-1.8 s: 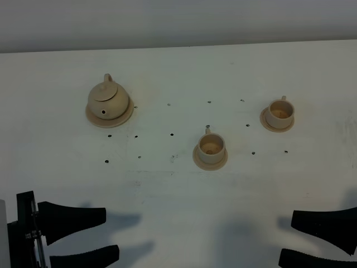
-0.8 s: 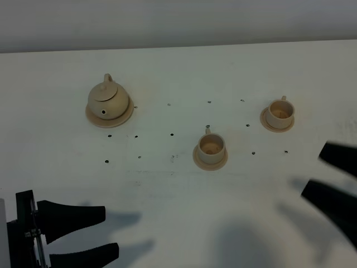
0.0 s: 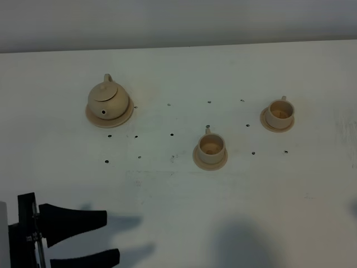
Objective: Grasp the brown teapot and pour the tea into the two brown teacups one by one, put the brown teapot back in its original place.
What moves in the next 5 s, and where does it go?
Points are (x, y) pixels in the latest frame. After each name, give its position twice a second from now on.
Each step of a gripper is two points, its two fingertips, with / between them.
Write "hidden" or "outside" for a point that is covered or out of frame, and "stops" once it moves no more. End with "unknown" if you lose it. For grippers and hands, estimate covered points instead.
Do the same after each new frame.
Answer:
left gripper: (107, 218)/(119, 256) (107, 213)/(115, 245) (81, 184)/(91, 206) (29, 156)/(37, 169) outside (0, 117)/(8, 131) (14, 95)/(24, 108) (56, 62)/(66, 74) (88, 51)/(97, 63) (99, 54)/(108, 66) (104, 67)/(113, 79)

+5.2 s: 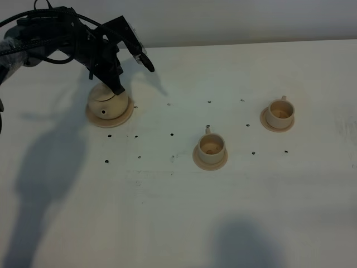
left gripper: (105, 69)/(114, 81) (105, 70)/(114, 81) (105, 71)/(114, 82) (104, 72)/(112, 82) (102, 73)/(111, 83) (100, 73)/(109, 83) (97, 74)/(106, 84) (93, 72)/(101, 83) (92, 73)/(100, 84) stops

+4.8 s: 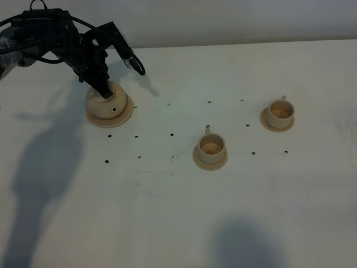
brown teapot: (106, 100) (105, 101) (104, 103) (101, 104) stops
left gripper: (92, 75)/(100, 85) (89, 76)/(97, 87) (85, 78)/(93, 90) (77, 81)/(86, 94) (73, 84)/(81, 97) (73, 85)/(81, 98) (63, 76)/(71, 89) (41, 66)/(48, 80) (51, 69)/(57, 83) (62, 79)/(66, 94) (62, 81)/(66, 96)

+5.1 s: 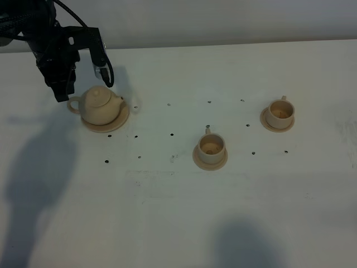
left gripper: (62, 81)/(65, 95) (63, 84)/(67, 98) (67, 86)/(70, 101) (69, 88)/(72, 103) (72, 91)/(74, 105) (73, 94)/(75, 108) (72, 96)/(74, 109) (72, 97)/(73, 111) (72, 99)/(73, 112) (72, 102)/(73, 111) (74, 105)/(75, 110)

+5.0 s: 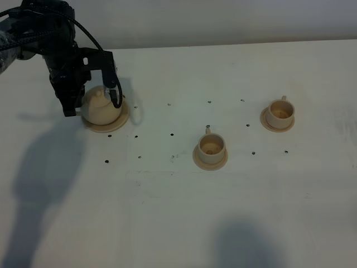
brown teapot: (101, 106) (107, 100) (113, 95) (122, 89) (141, 84) (160, 79) (176, 78) (218, 81) (233, 83) (241, 77) (247, 74)
left gripper: (74, 105)/(75, 109) (80, 100)/(81, 104) (86, 94)/(87, 99) (94, 89)/(95, 93) (113, 85)/(114, 89) (132, 80)/(132, 85) (148, 79)/(148, 83) (191, 81)/(191, 85) (207, 82)/(207, 87) (215, 76)/(214, 81) (221, 71)/(219, 76)

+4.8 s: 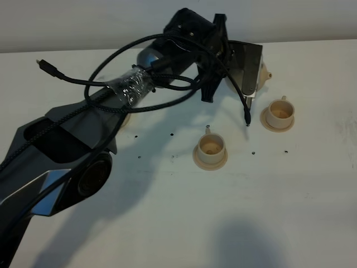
brown teapot: (245, 74) (248, 73) (251, 74) (255, 79) (259, 83) (262, 82) (264, 82) (261, 79) (261, 78) (264, 79) (264, 77)
left gripper: (219, 73)/(218, 78) (222, 69)/(221, 74) (226, 67)/(225, 72) (232, 68)/(230, 72) (237, 68)/(236, 72) (242, 66)/(240, 70) (247, 63)/(244, 67) (246, 60)/(244, 64) (247, 59)/(245, 63) (251, 60)/(248, 63) (252, 58)/(250, 61)

